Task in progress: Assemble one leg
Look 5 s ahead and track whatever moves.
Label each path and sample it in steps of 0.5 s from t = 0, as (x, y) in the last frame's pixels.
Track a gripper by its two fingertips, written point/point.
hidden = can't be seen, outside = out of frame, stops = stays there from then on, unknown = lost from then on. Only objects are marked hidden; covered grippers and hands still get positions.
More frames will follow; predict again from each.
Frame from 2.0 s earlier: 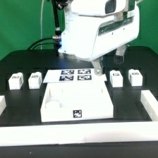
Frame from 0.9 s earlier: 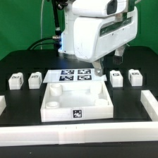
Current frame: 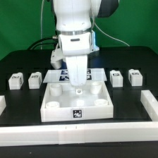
white square tabletop: (77, 101) (77, 101) (76, 103) (79, 104) (94, 108) (115, 110) stops
gripper: (79, 91)/(77, 81) (79, 93)/(78, 85) (78, 90)/(78, 89) (78, 90)/(78, 89) (99, 95)/(99, 94) (112, 97)/(112, 96) (112, 98)/(111, 95) (113, 102)/(110, 91) (112, 102)/(110, 91) (120, 79)/(123, 71) (121, 77)/(136, 70)

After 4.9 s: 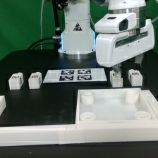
white table leg with tags: (135, 78) (135, 78) (135, 78) (135, 78) (135, 78) (135, 78) (136, 78) (137, 78) (137, 78) (134, 70) (132, 56)
gripper: (122, 77)/(134, 70) (128, 73)/(149, 68) (129, 73)/(151, 69) (129, 71)/(151, 69) (129, 72)/(151, 70) (127, 76)/(147, 75) (126, 77)/(147, 76) (132, 77)/(141, 76) (132, 77)/(141, 76) (127, 69)/(136, 67) (124, 57)/(135, 55)

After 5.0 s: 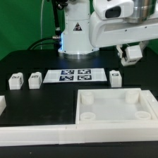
white table leg with tags: (132, 56) (131, 56) (131, 56) (140, 64) (146, 72) (146, 80) (146, 90) (146, 96) (146, 99) stops
gripper: (124, 57)/(135, 55) (121, 59)/(132, 58) (125, 49)/(137, 48) (128, 61)/(140, 60) (137, 74)/(150, 72) (137, 76)/(150, 74) (138, 85)/(151, 83) (137, 94)/(150, 92) (137, 98)/(150, 96) (132, 100)/(154, 96) (128, 101)/(157, 96)

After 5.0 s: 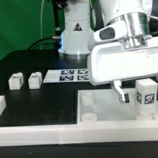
gripper: (128, 101)/(157, 96) (130, 90)/outside (130, 89)/outside (134, 92)/outside (139, 94)/outside (137, 92)/(153, 91) (137, 91)/(150, 95) (141, 90)/(150, 96) (133, 90)/outside (129, 98)/outside (139, 96)/(154, 97)

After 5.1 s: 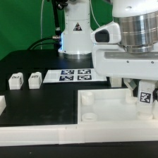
white table leg with tags: (146, 99) (146, 100) (146, 100) (146, 101) (147, 101) (147, 101) (143, 101) (144, 102) (146, 102) (146, 102) (144, 102)
gripper: (139, 96)/(154, 97) (139, 96)/(148, 102) (141, 96)/(144, 103) (131, 93)/(157, 99) (128, 98)/outside (138, 97)/outside (136, 96)/(148, 99) (139, 95)/(146, 100) (130, 94)/outside (126, 99)/outside (135, 96)/(152, 95)

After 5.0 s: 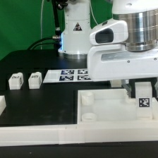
white table leg with tags: (144, 102) (144, 102) (146, 102) (146, 102) (146, 102) (148, 102) (146, 102) stops
gripper: (135, 96)/(152, 95) (138, 94)/(149, 99) (144, 93)/(149, 100) (136, 92)/outside (132, 96)/outside (137, 96)/outside (140, 95)/(154, 98) (144, 95)/(149, 101) (140, 92)/(154, 105) (130, 96)/outside (132, 99)/outside

